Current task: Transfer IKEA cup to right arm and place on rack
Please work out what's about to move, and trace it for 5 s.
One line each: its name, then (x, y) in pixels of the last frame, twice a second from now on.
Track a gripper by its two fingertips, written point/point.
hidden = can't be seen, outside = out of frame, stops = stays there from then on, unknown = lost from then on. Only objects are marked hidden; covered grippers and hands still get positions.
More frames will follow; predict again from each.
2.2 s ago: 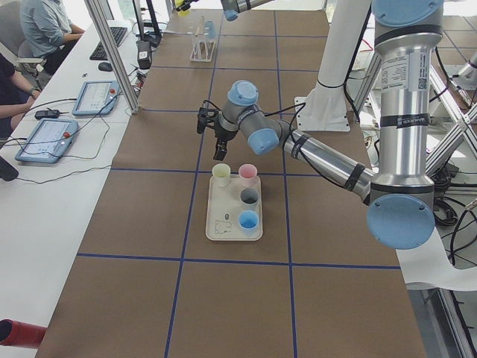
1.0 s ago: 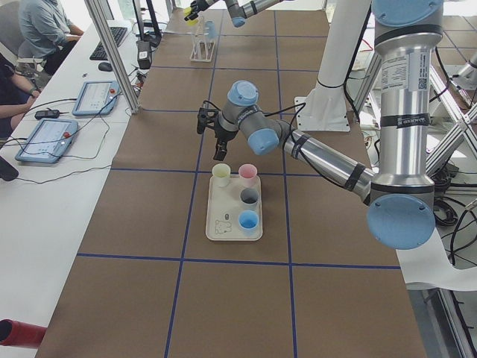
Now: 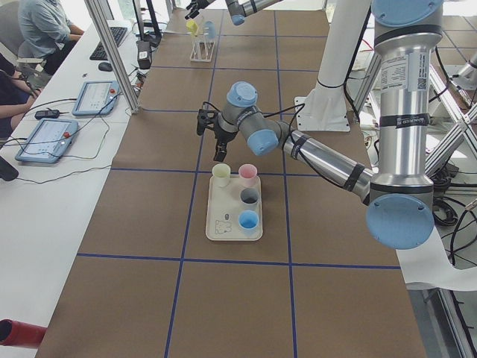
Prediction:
cream cup: (221, 175) (221, 175) (221, 175) (221, 174) (221, 173) (221, 171) (207, 160) (194, 146) (192, 119) (190, 92) (194, 75)
robot's left gripper: (216, 160)/(217, 140) (215, 175)/(217, 156) (213, 182)/(215, 164) (217, 184)/(219, 167) (220, 184)/(221, 173) (223, 179)/(223, 178) (216, 176)/(216, 176) (192, 151)/(192, 151) (185, 123)/(184, 123) (193, 102)/(192, 101) (203, 74)/(202, 73)
robot's right gripper: (186, 19)/(187, 10) (183, 9)/(184, 3) (181, 3)/(183, 2) (183, 4)/(185, 4) (184, 4)/(186, 6) (185, 3)/(187, 5) (186, 3)/(187, 6) (190, 11)/(192, 17) (196, 23)/(199, 32) (202, 30)/(205, 42) (209, 32)/(212, 47)

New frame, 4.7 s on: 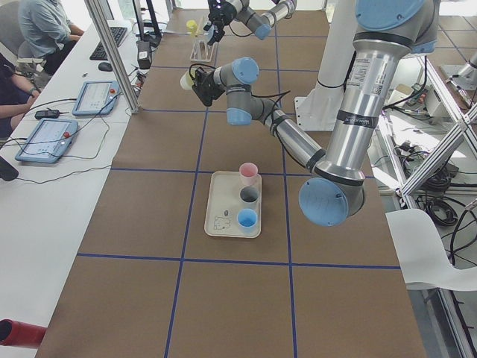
cream cup: (189, 80) (199, 71) (208, 62) (215, 55) (219, 54) (222, 53) (224, 52) (224, 51) (219, 46) (213, 40) (200, 29)
robot's left gripper: (197, 88)/(197, 88) (207, 66)/(206, 66) (216, 64)/(215, 64) (223, 58)/(222, 58) (225, 57)/(225, 57) (228, 56)/(227, 56) (230, 56)/(230, 56) (231, 56)/(231, 56) (237, 59)/(228, 53) (244, 66)/(232, 56) (249, 85)/(238, 70)
robot's right gripper: (205, 32)/(208, 45) (213, 33)/(216, 49) (217, 33)/(220, 52) (218, 37)/(221, 55) (219, 39)/(222, 57) (216, 41)/(220, 59) (215, 43)/(219, 60) (214, 46)/(217, 59) (212, 45)/(215, 57) (202, 33)/(205, 46) (190, 21)/(192, 32)

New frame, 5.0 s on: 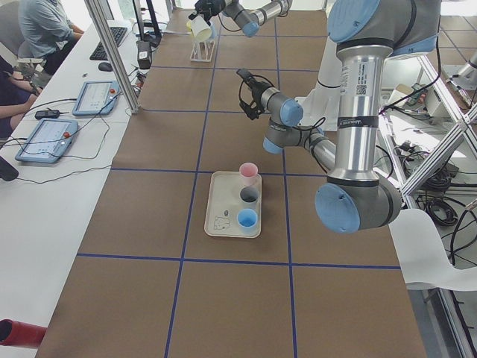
robot's left gripper: (249, 86)/(238, 71) (240, 116)/(233, 96) (235, 142)/(231, 119) (233, 164)/(232, 140) (233, 168)/(232, 144) stops
robot's right gripper: (190, 21)/(192, 32) (186, 18)/(188, 23) (188, 12)/(190, 10) (194, 11)/(196, 6) (199, 17)/(200, 11) (200, 23)/(201, 17) stops

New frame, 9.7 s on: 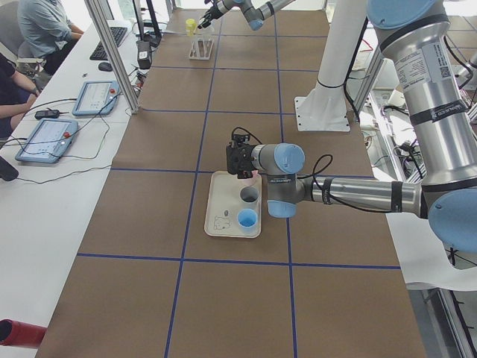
robot's left gripper: (233, 168)/(231, 144) (233, 168)/(231, 144) (234, 169)/(233, 145) (233, 186)/(235, 161) (235, 223)/(240, 198) (241, 242)/(248, 219) (238, 242)/(245, 220) (236, 240)/(244, 219) (239, 238)/(248, 218) (241, 239)/(248, 223) (245, 231)/(246, 230)
robot's right gripper: (199, 28)/(201, 22) (199, 29)/(201, 21) (197, 25)/(199, 17) (199, 12)/(200, 7) (206, 10)/(206, 7) (206, 11)/(208, 10) stops

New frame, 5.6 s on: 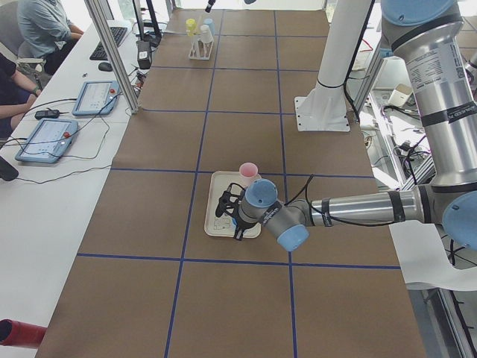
blue cup: (241, 222) (198, 212) (173, 180) (164, 127) (172, 86) (184, 58) (192, 53) (201, 47) (211, 43) (216, 41) (219, 40)
robot's left gripper: (238, 230)/(238, 230) (198, 224)/(199, 224) (165, 196)/(165, 195) (163, 140)/(163, 139) (180, 87)/(179, 86) (190, 66)/(190, 65) (197, 60)/(197, 60) (208, 53)/(208, 52) (219, 49)/(218, 49) (223, 46)/(223, 45) (225, 47)/(224, 46)
robot's right gripper: (206, 13)/(207, 13) (206, 12)/(207, 12) (204, 13)/(204, 14) (196, 12)/(198, 15) (191, 13)/(195, 20) (198, 21)/(202, 34) (205, 28)/(209, 45) (207, 27)/(211, 46) (208, 31)/(213, 50) stops

